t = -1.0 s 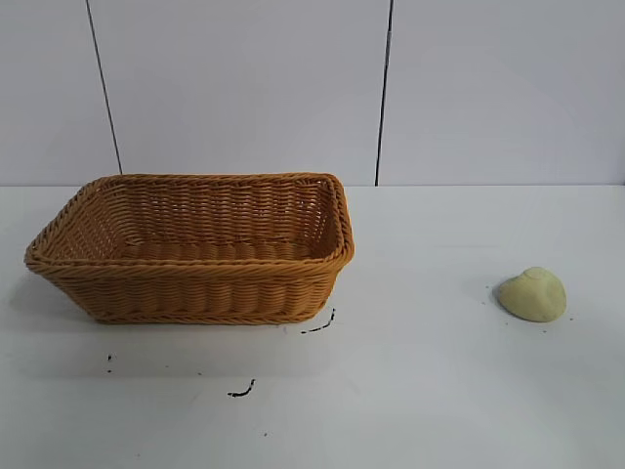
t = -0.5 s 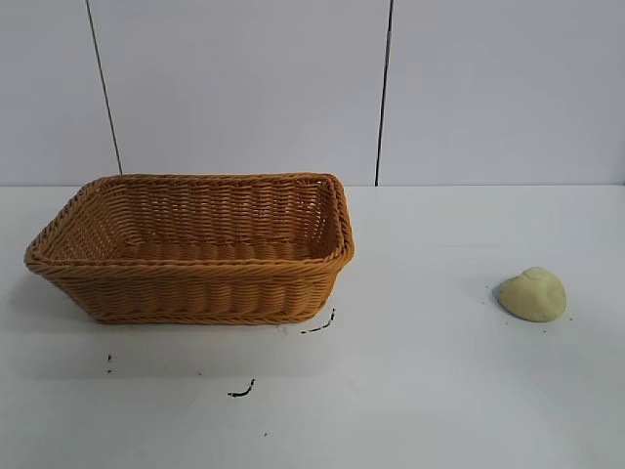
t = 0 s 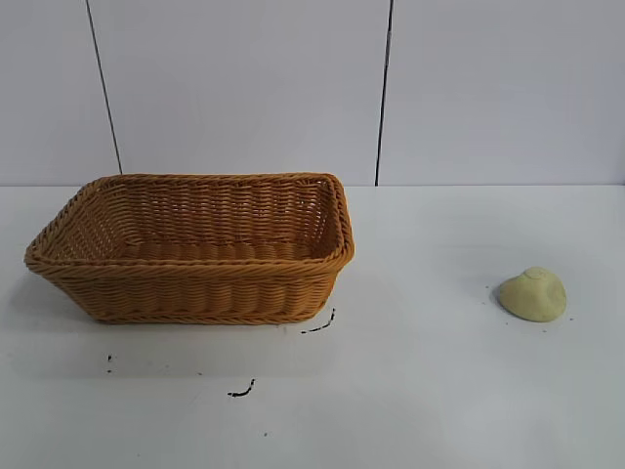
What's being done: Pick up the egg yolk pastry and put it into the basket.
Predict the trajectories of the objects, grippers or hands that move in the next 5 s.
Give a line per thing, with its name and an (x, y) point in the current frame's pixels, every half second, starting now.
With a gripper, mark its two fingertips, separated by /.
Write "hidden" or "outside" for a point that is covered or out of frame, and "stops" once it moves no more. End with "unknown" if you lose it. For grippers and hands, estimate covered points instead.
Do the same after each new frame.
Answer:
pale yellow egg yolk pastry: (533, 295) (533, 295) (533, 295) (533, 295) (533, 295) (534, 294) (534, 271) (521, 161) (468, 97) (307, 82) (236, 201)
robot's right gripper: outside outside (538, 185)/(600, 184) (510, 242)/(567, 240) (498, 287)/(554, 286) (501, 289)/(546, 288) (518, 282)/(536, 282) (508, 144)/(526, 144) (451, 90)/(469, 91) (277, 75)/(294, 75) (189, 199)/(206, 196)

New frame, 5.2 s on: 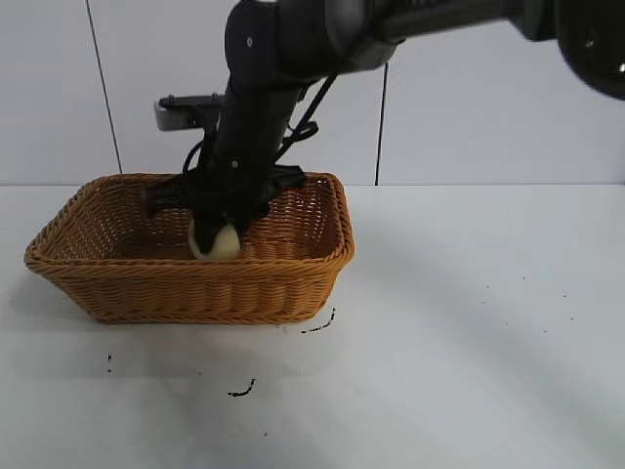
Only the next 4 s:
robot's right gripper: (196, 237)/(212, 233) (179, 200)/(222, 191) (230, 106)/(275, 103) (387, 76)/(428, 75) (486, 61)/(529, 65) (528, 73)/(578, 78) outside outside outside

